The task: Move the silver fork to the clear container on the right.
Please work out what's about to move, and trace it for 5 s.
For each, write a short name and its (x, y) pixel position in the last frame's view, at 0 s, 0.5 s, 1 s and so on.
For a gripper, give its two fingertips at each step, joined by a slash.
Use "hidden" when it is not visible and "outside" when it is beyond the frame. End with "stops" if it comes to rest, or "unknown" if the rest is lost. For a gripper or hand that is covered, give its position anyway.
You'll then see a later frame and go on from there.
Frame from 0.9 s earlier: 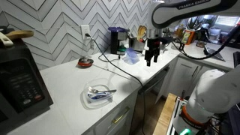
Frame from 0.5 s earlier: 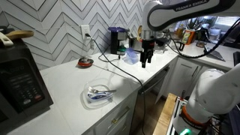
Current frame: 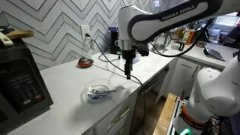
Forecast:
silver fork: (102, 91) (102, 91) (102, 91) (102, 91) (102, 91) (101, 90) (100, 80) (114, 65) (117, 52) (126, 43) hidden
gripper: (131, 71)/(129, 79) (120, 75)/(121, 84) (113, 75)/(114, 84) (105, 83)/(105, 91) (107, 89)/(106, 94) (106, 91)/(106, 93) (106, 80)/(106, 81) (116, 65)/(115, 66) (119, 54)/(118, 54) (131, 41)/(130, 42) (135, 39)/(134, 39)

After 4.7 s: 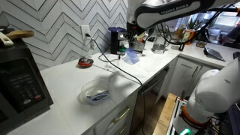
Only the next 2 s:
gripper: (130, 41)/(129, 42) (142, 40)/(141, 41) (145, 46)/(144, 46) (141, 47)/(140, 47) (137, 50)/(136, 50)

